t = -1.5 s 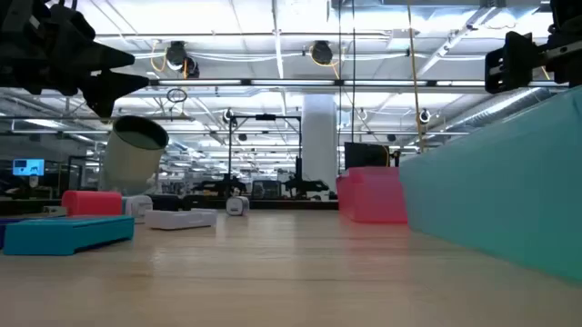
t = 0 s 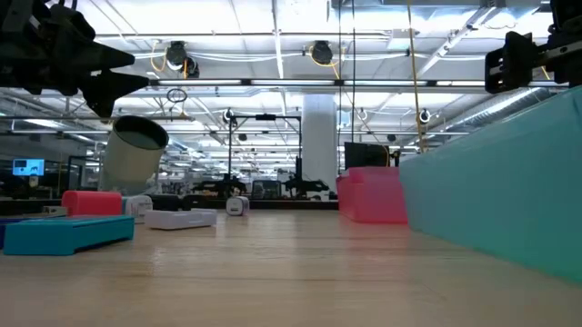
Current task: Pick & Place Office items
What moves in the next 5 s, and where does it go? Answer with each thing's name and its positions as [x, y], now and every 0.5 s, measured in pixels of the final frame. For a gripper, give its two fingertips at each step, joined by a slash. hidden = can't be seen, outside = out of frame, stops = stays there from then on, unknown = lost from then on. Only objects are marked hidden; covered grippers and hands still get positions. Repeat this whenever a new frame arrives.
robot's left gripper: [148, 81]/[134, 60] [148, 81]/[134, 60] [148, 81]/[134, 60] [148, 81]/[134, 60] [148, 81]/[134, 60] [148, 80]/[134, 60] [149, 68]/[135, 45] [151, 97]/[149, 69] [156, 139]/[163, 104] [135, 185]/[153, 164] [138, 187]/[163, 179]

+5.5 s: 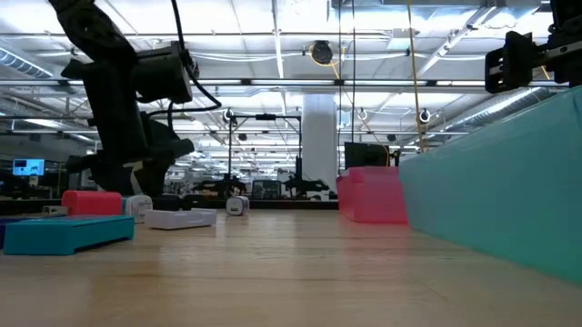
yellow cube charger: hidden hidden hidden hidden hidden [137, 196] [160, 168] [198, 122] [235, 76] [247, 73] [253, 80]
robot's left gripper: [137, 213]/[158, 211] [142, 208]/[158, 208] [143, 206]/[159, 206] [140, 210]/[157, 209] [138, 216]/[155, 217] [141, 213]/[153, 214] [178, 172]/[188, 171] [242, 114]/[247, 107] [255, 77]/[254, 70] [246, 75]/[245, 79] [246, 80]/[245, 86]
robot's right gripper: [580, 18]/[509, 45] [580, 17]/[509, 45] [580, 18]/[509, 45] [580, 17]/[509, 45] [580, 18]/[509, 45] [580, 17]/[509, 45] [580, 17]/[509, 45] [580, 17]/[509, 45] [567, 21]/[501, 48] [539, 4]/[486, 40] [463, 33]/[446, 65]

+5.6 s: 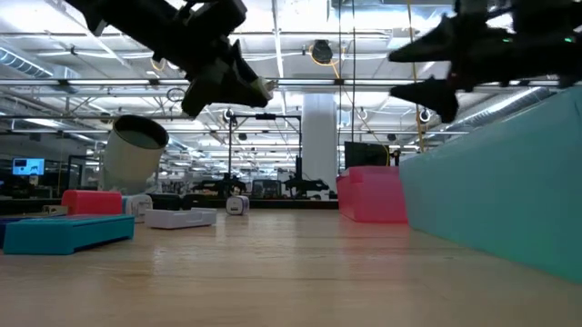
yellow cube charger: [260, 90] [260, 86] [260, 82] [259, 81] [261, 77] [278, 67] [334, 85] [388, 138] hidden hidden hidden
robot's left gripper: [268, 87]/[268, 98] [269, 78]/[270, 89] [266, 77]/[266, 88] [264, 80]/[264, 91] [260, 84]/[261, 94] [257, 61]/[260, 68] [222, 58]/[220, 56] [195, 66]/[197, 59] [195, 68]/[197, 61] [195, 68]/[197, 61] [199, 88]/[202, 79]
robot's right gripper: [385, 55]/[385, 86] [306, 51]/[316, 85] [273, 57]/[283, 95] [249, 61]/[260, 94] [250, 58]/[254, 75] [267, 47]/[268, 64] [338, 68]/[339, 78] [387, 135]/[392, 139] [396, 146]/[403, 150] [386, 118]/[391, 131] [416, 24]/[395, 53]

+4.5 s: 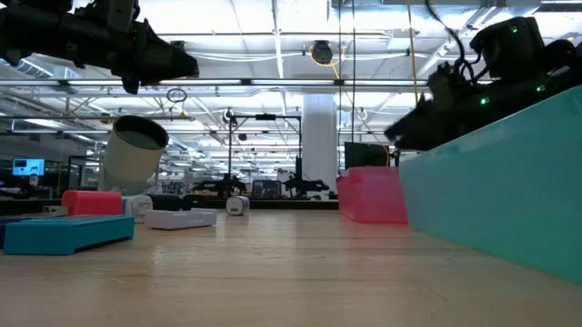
purple cube charger: [237, 206] [237, 206] [237, 206] [242, 206] [248, 205] [246, 205] [246, 205] [246, 205] [248, 205] [253, 181] [256, 120]
robot's left gripper: [195, 68]/[197, 61] [199, 88]/[202, 79] [222, 157]/[240, 148] [237, 190]/[264, 183] [218, 202]/[245, 200] [238, 191]/[253, 197] [243, 209]/[255, 216] [237, 215]/[247, 225] [236, 220]/[243, 226] [235, 202]/[237, 208] [264, 117]/[264, 125]
robot's right gripper: [386, 118]/[391, 131] [416, 24]/[395, 53] [411, 34]/[396, 58] [411, 42]/[400, 58] [411, 51]/[400, 66] [411, 51]/[400, 66] [412, 51]/[400, 66] [412, 52]/[400, 68] [412, 52]/[400, 68] [412, 52]/[400, 68] [410, 61]/[400, 76]

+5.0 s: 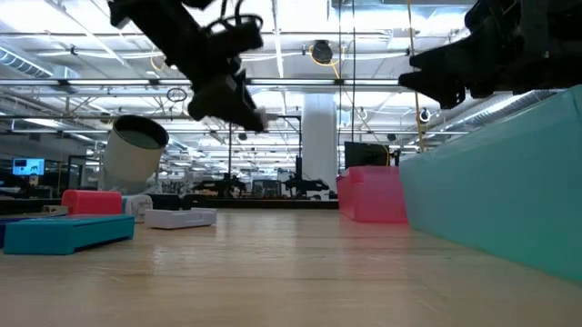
purple cube charger: [256, 120] [279, 72] [283, 53] [278, 53] [275, 55] [280, 54] [286, 53] [301, 52] [353, 47] [385, 70] [401, 132]
robot's left gripper: [264, 117]/[264, 125] [293, 60]/[293, 70] [288, 53]/[288, 66] [283, 55]/[283, 69] [283, 55]/[283, 68] [282, 55]/[283, 68] [282, 54]/[285, 65] [251, 30]/[261, 49] [225, 16]/outside [179, 31]/[165, 3] [163, 56]/[154, 31]
robot's right gripper: [410, 61]/[400, 76] [392, 82]/[388, 99] [323, 62]/[324, 91] [297, 27]/[295, 73] [279, 32]/[285, 74] [280, 44]/[285, 74] [281, 47]/[283, 64] [309, 41]/[309, 58] [359, 37]/[355, 52] [389, 61]/[386, 73] [404, 123]/[404, 126]

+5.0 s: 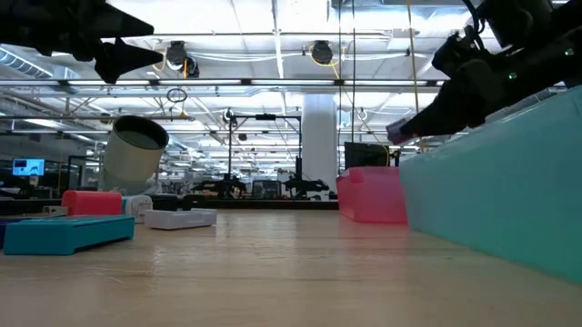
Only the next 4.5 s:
purple cube charger: [401, 132] [408, 142] [414, 150] hidden hidden hidden hidden hidden hidden hidden
robot's left gripper: [163, 56]/[154, 31] [164, 58]/[155, 33] [164, 58]/[155, 32] [163, 57]/[155, 33] [164, 58]/[155, 32] [163, 61]/[156, 30] [164, 69]/[161, 34] [171, 87]/[166, 52] [172, 129]/[174, 113] [162, 180]/[167, 184]
robot's right gripper: [404, 123]/[404, 126] [413, 138]/[412, 140] [418, 142]/[417, 146] [418, 141]/[416, 146] [414, 89]/[408, 103] [433, 55]/[422, 74] [446, 46]/[430, 67] [465, 35]/[445, 57] stops

